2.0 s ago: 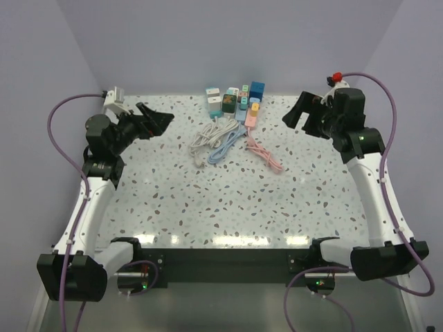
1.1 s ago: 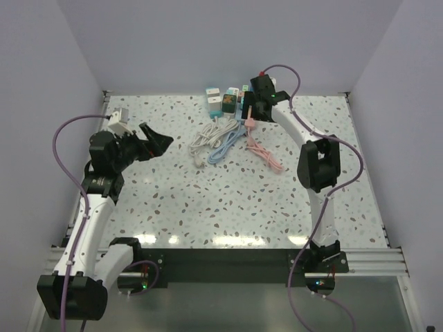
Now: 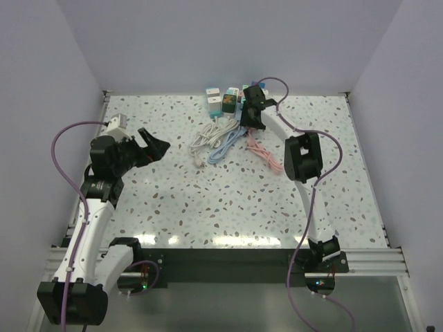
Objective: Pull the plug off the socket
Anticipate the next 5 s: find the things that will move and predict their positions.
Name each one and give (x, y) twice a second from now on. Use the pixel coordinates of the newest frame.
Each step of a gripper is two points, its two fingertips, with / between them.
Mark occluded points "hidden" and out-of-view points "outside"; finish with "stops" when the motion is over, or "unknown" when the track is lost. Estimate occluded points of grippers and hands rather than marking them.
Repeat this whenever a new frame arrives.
pink power strip: hidden hidden hidden hidden hidden (220, 196) (218, 198) (218, 198) (219, 196) (224, 190) (218, 187)
light blue plug: hidden hidden hidden hidden hidden (216, 185) (214, 185) hidden hidden (223, 179) (220, 176)
dark blue cube adapter: (258, 90) (271, 95) (256, 124) (241, 149) (223, 158) (207, 170) (206, 172) (206, 172) (209, 170) (219, 164) (220, 160)
robot's left gripper: (150, 150)/(168, 144) (155, 157)/(173, 151) (164, 164)/(181, 160) (169, 169)/(184, 164) (172, 173)/(188, 168) (174, 172)/(191, 166) (172, 165)/(189, 159) (174, 165)/(191, 158) (174, 174)/(190, 166) (183, 180)/(197, 172) (203, 195)/(218, 190)
robot's right gripper: (246, 125)/(258, 127) (261, 131)/(270, 133) (262, 175)/(272, 178) (238, 198)/(248, 196) (233, 205)/(242, 200) (220, 229)/(234, 215) (217, 217)/(236, 202) (215, 200)/(231, 192) (218, 198)/(224, 195) (223, 190)/(230, 190) (218, 185)/(224, 187)

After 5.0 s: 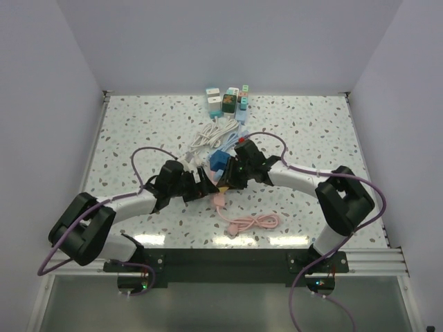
pink power strip: (218, 187) (215, 184) (216, 182) (217, 179) (213, 178) (199, 173) (189, 176) (192, 177) (197, 176) (199, 175) (201, 175)
yellow plug: (224, 187) (223, 185) (223, 185) (230, 182) (250, 172) (310, 154) (322, 158) stops
light blue plug: (220, 176) (219, 174) (222, 174) (225, 172) (222, 171) (207, 166) (196, 169) (200, 170) (204, 168) hidden hidden
dark blue cube adapter: (220, 160) (220, 160) (226, 159) (230, 157) (226, 156) (212, 149) (199, 152) (204, 155) (209, 154) (211, 151) (211, 150)
robot's left gripper: (203, 195)/(218, 190) (213, 195)/(222, 193) (216, 195)/(221, 194) (220, 191)/(225, 190) (212, 189)/(217, 188) (197, 186)/(203, 185) (188, 189)/(194, 188) (191, 190)/(196, 189) (195, 189)/(201, 188) (199, 188)/(204, 187) (197, 185)/(208, 182)
robot's right gripper: (218, 185)/(224, 187) (217, 185)/(222, 187) (218, 185)/(223, 187) (225, 181)/(230, 184) (251, 167)/(255, 170) (311, 151)/(314, 157) (317, 145)/(328, 163) (267, 147)/(282, 160) (211, 171)/(227, 178) (198, 165)/(212, 171) (201, 167)/(209, 170)

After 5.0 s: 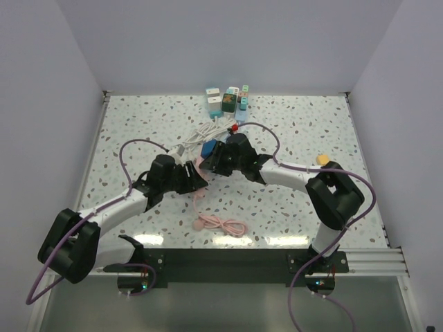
pink power strip: (201, 174) (202, 178) (202, 179) (198, 179) (192, 175) (189, 177) (188, 179) (195, 182) (199, 182) (201, 183) (203, 181)
light blue plug: hidden (212, 172) (212, 173) (223, 162) (287, 149) (307, 146) (305, 147) hidden (305, 147) stops
dark blue cube adapter: (211, 150) (215, 155) (216, 155) (209, 157) (204, 152) (202, 155) (202, 158) (210, 163) (215, 164) (217, 163) (219, 161)
robot's left gripper: (198, 185)/(207, 183) (200, 181)/(210, 180) (202, 181)/(207, 180) (196, 182)/(202, 180) (191, 177)/(197, 175) (187, 182)/(193, 181) (187, 183)/(193, 182) (194, 186)/(200, 186) (200, 187)/(206, 187) (200, 186)/(206, 185) (202, 183)/(208, 182)
robot's right gripper: (201, 166)/(209, 169) (203, 172)/(211, 175) (204, 172)/(212, 175) (216, 158)/(223, 163) (293, 142)/(299, 150) (311, 135)/(315, 145) (302, 122)/(311, 139) (228, 146)/(243, 158) (208, 156)/(223, 166) (208, 158)/(220, 166) (203, 160)/(213, 168)

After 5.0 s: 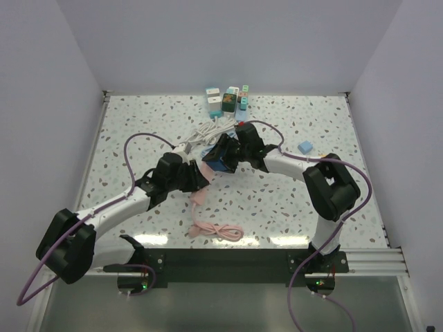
pink power strip: (204, 181) (202, 182) (201, 181) (200, 181) (201, 177) (186, 166) (157, 145) (121, 127) (125, 116) (130, 126) (130, 126)
dark blue cube adapter: (219, 160) (219, 160) (219, 160) (219, 160) (228, 157) (254, 151) (309, 146) (326, 141) (323, 142) (322, 143) hidden
robot's left gripper: (202, 183)/(208, 182) (196, 174)/(213, 174) (207, 173)/(213, 173) (205, 172)/(211, 172) (212, 170)/(218, 170) (190, 167)/(196, 165) (146, 135)/(152, 132) (117, 125)/(124, 122) (126, 112)/(133, 110) (121, 113)/(138, 106) (128, 108)/(144, 99)
robot's right gripper: (203, 160)/(213, 168) (202, 161)/(212, 168) (200, 158)/(213, 167) (204, 158)/(214, 166) (216, 155)/(224, 164) (234, 150)/(244, 159) (304, 142)/(312, 154) (319, 136)/(326, 149) (316, 136)/(323, 149) (314, 137)/(322, 151) (322, 119)/(333, 138)

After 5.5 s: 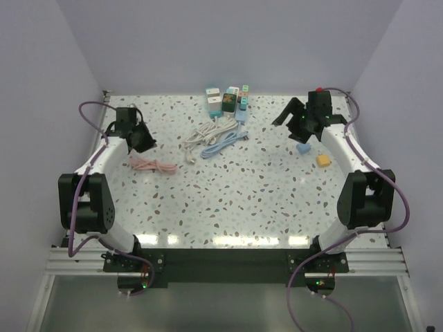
light blue power strip: (242, 108) (242, 108) (242, 108) (242, 108) (242, 108) (242, 108) (242, 108) (247, 117) (248, 142) (234, 172) (234, 174)
teal plug: (244, 103) (244, 103) (244, 103) (244, 103) (244, 103) (244, 103) (244, 103) (250, 112) (250, 138) (236, 169) (235, 173)
dusty pink plug: (244, 95) (244, 95) (244, 95) (244, 95) (244, 95) (244, 95) (244, 95) (247, 105) (248, 130) (233, 161) hidden
light green plug: (245, 89) (245, 89) (245, 89) (245, 89) (245, 89) (245, 89) (245, 89) (247, 98) (250, 123) (234, 152) hidden
robot's left gripper: (156, 145)/(156, 145) (151, 154)/(151, 154) (149, 155)/(149, 155) (139, 155)/(139, 155) (127, 152)/(127, 152) (135, 145)/(135, 145) (144, 157)/(144, 157) (148, 159)/(148, 159) (153, 162)/(153, 162) (157, 169)/(157, 169) (157, 167)/(157, 167)
robot's right gripper: (274, 123)/(290, 135) (262, 127)/(279, 137) (256, 130)/(273, 139) (245, 125)/(262, 132) (232, 131)/(248, 139) (224, 144)/(236, 152) (221, 142)/(228, 148) (251, 153)/(252, 154) (245, 188)/(248, 188) (231, 230)/(247, 227) (218, 177)/(236, 174)

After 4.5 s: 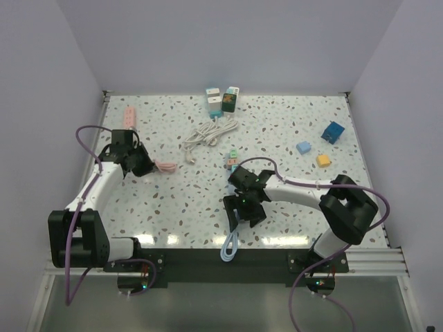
light blue power strip: (233, 174) (234, 174) (234, 174) (234, 174) (232, 172) (227, 168) (224, 165) (223, 163) (225, 163) (223, 160) (214, 152)
teal plug: (235, 171) (235, 174) (235, 174) (235, 174) (235, 171) (233, 169) (231, 167) (231, 167) (233, 168) (244, 167) (268, 162)
dusty pink plug: (232, 163) hidden hidden hidden hidden hidden (228, 156) (229, 156) (232, 156) (231, 153) (222, 144)
light green plug: (233, 154) hidden hidden hidden hidden hidden (231, 148) (233, 148) (237, 149) (235, 145) (225, 135)
robot's left gripper: (157, 168)/(157, 168) (157, 167)/(157, 167) (159, 166)/(159, 166) (176, 175)/(177, 175) (205, 178)/(212, 176) (219, 180)/(228, 181) (221, 178)/(232, 178) (223, 177)/(228, 177) (223, 178)/(228, 177) (227, 177)/(232, 176) (212, 169)/(217, 167)
robot's right gripper: (231, 230)/(249, 226) (222, 174)/(239, 171) (228, 174)/(239, 172) (232, 173)/(239, 172) (230, 165)/(236, 166) (227, 168)/(233, 170) (224, 165)/(230, 167) (225, 166)/(230, 168) (227, 167)/(232, 170) (233, 167)/(237, 170) (257, 165)/(262, 169)

